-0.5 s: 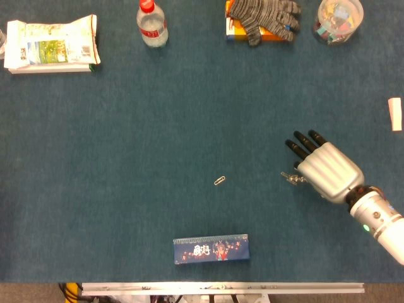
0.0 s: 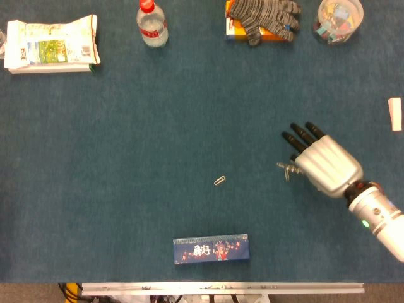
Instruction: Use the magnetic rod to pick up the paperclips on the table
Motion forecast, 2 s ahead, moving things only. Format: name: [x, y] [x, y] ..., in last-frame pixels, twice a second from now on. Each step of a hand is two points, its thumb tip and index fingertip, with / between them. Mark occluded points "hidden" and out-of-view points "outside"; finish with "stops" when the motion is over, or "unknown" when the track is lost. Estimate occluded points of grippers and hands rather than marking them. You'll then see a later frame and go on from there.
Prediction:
beaded metal magnetic rod: [302, 172] [316, 133] [338, 109] [342, 107] [342, 107]
silver paperclip: [282, 165] [298, 125] [318, 110] [324, 109] [324, 109]
silver paperclip: [287, 174] [302, 134] [323, 118] [330, 117] [330, 117]
five-fingered robot hand: [308, 173]/[299, 164] [327, 138]/[319, 126] [331, 121]/[311, 80] [361, 139]/[340, 91] [397, 165]/[382, 114]

